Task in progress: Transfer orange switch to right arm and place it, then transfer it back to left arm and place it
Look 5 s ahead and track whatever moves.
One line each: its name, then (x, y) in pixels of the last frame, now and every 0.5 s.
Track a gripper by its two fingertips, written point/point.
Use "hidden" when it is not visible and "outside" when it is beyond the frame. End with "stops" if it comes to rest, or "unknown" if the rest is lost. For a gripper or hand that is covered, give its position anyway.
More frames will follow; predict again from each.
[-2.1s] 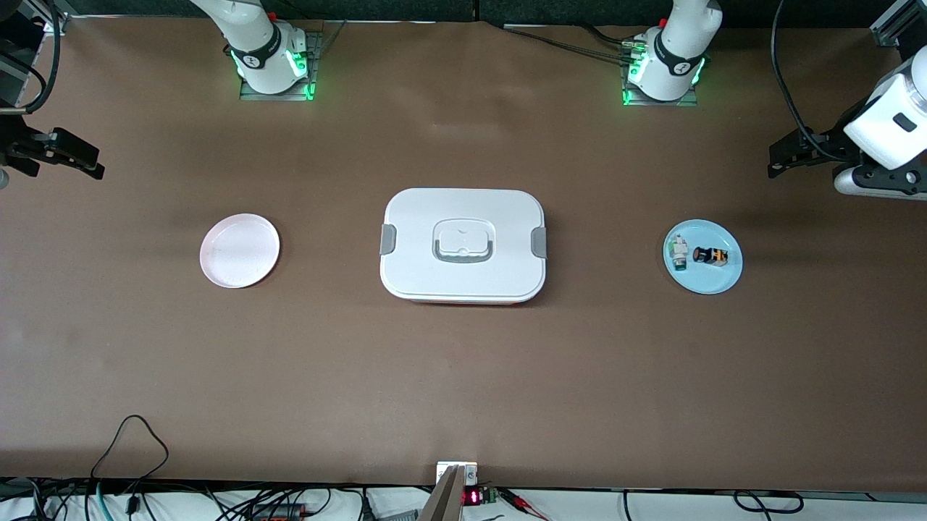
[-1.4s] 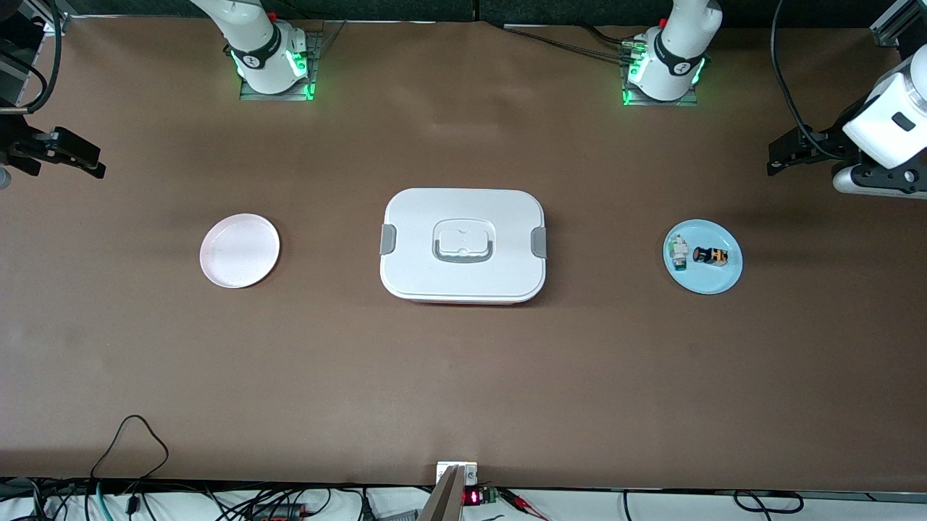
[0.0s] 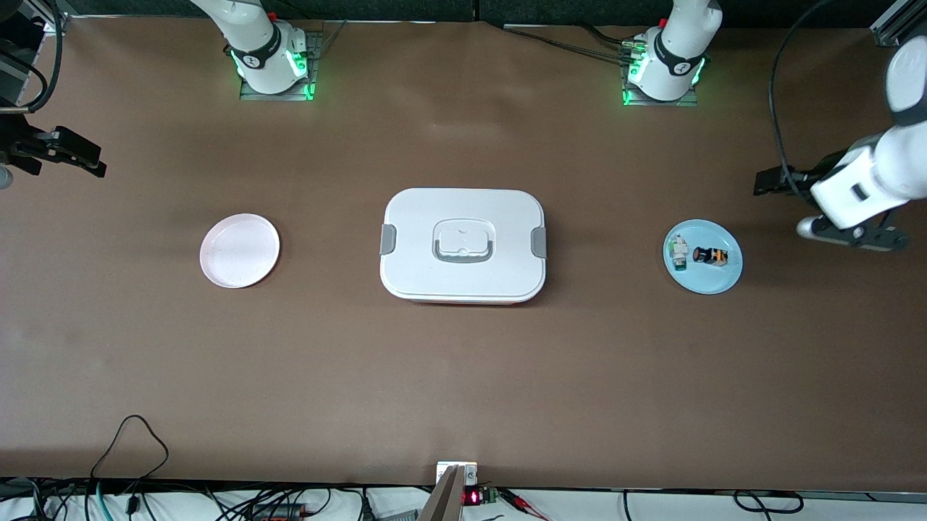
orange and black switch: (710, 256) (710, 256) (710, 256) (710, 256) (710, 256) (709, 255) (708, 253) (710, 251) (702, 233) (664, 178) (597, 106)
robot's left gripper: (757, 189)/(810, 198) (748, 231)/(793, 236) (728, 247)/(768, 250) (707, 250)/(745, 253) (701, 254)/(738, 257) (697, 255)/(733, 258) (694, 254)/(726, 257) (694, 254)/(721, 257) (700, 241)/(729, 243) (652, 179)/(684, 173) (587, 107)/(619, 92)
robot's right gripper: (41, 170)/(100, 172) (41, 170)/(100, 172) (41, 170)/(101, 172) (42, 170)/(101, 172) (43, 169)/(102, 171) (44, 169)/(103, 171) (44, 169)/(103, 171) (44, 169)/(103, 171) (52, 173)/(110, 175) (56, 168)/(114, 169) (89, 149)/(139, 141)

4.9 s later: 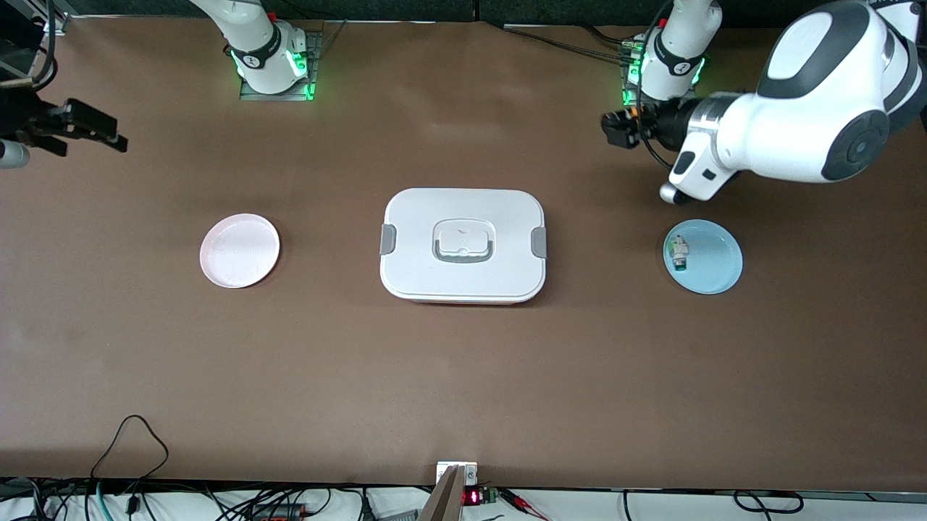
orange and black switch: (621, 123) (540, 70) (449, 75) (404, 101) (400, 105) (396, 108) (392, 112) stops
robot's left gripper: (604, 124)/(636, 110) (519, 76)/(548, 54) (432, 89)/(455, 58) (392, 123)/(407, 84) (385, 130)/(398, 90) (385, 133)/(398, 92) stops
robot's right gripper: (69, 151)/(124, 147) (133, 151)/(171, 136) (217, 173)/(233, 155) (274, 167)/(265, 144) (328, 156)/(312, 128) (363, 138)/(342, 104) (388, 144)/(368, 109) (397, 147)/(378, 111) (404, 146)/(388, 111) (403, 139)/(383, 102) (407, 128)/(394, 102)

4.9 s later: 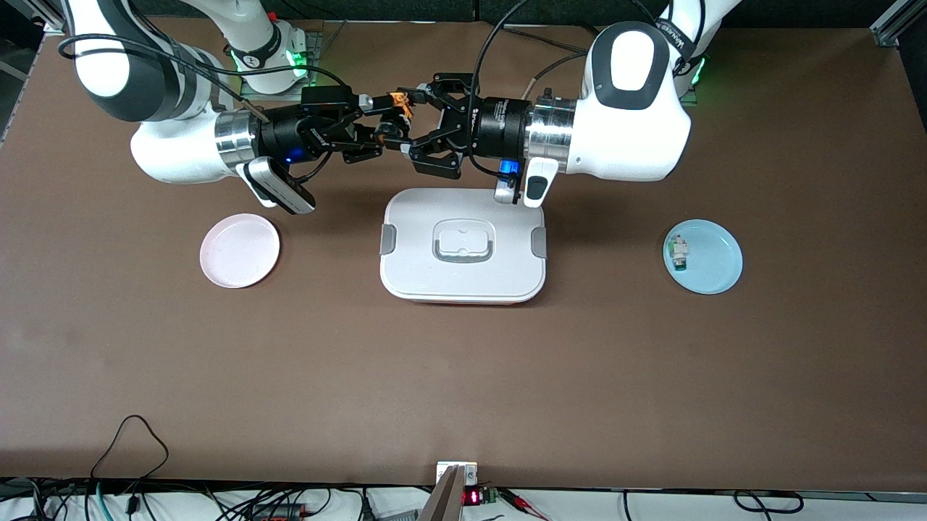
orange and black switch: (394, 116) (394, 116) (394, 116) (388, 119) (371, 131) (341, 156) (292, 182) (243, 208) (214, 230) (224, 241) (228, 246)
robot's left gripper: (384, 139)/(396, 97) (384, 139)/(396, 97) (384, 139)/(396, 96) (389, 153)/(403, 95) (398, 159)/(413, 102) (414, 136)/(445, 101) (465, 133)/(507, 128) (490, 134)/(535, 134) (562, 129)/(615, 133) (669, 157)/(719, 167) (735, 162)/(791, 169)
robot's right gripper: (406, 130)/(392, 102) (410, 121)/(403, 105) (410, 121)/(403, 105) (407, 122)/(400, 106) (394, 132)/(387, 116) (356, 162)/(354, 146) (313, 189)/(318, 174) (239, 219)/(246, 204) (207, 239)/(213, 224) (222, 250)/(227, 237) (224, 257)/(227, 244)

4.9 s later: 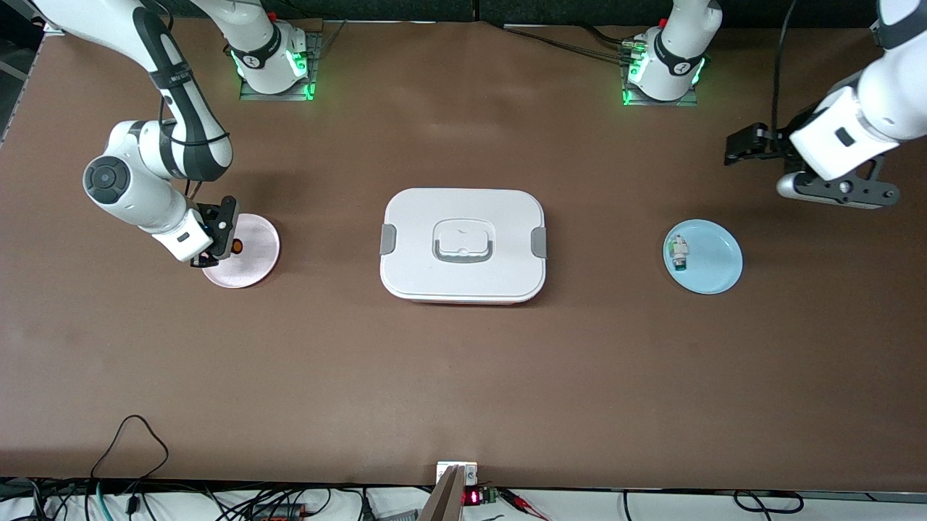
robot's left gripper: (728, 160)/(783, 168) (738, 166)/(795, 172) (737, 178)/(794, 181) (744, 187)/(801, 190) (752, 196)/(808, 198) (745, 186)/(803, 191) stops
robot's right gripper: (224, 256)/(227, 243) (230, 259)/(233, 246) (236, 254)/(239, 242) (225, 262)/(234, 234) (198, 267)/(215, 231) (164, 259)/(191, 220) (154, 237)/(198, 213) (157, 193)/(207, 185) (122, 187)/(174, 189) (62, 182)/(119, 192) (38, 199)/(94, 211)

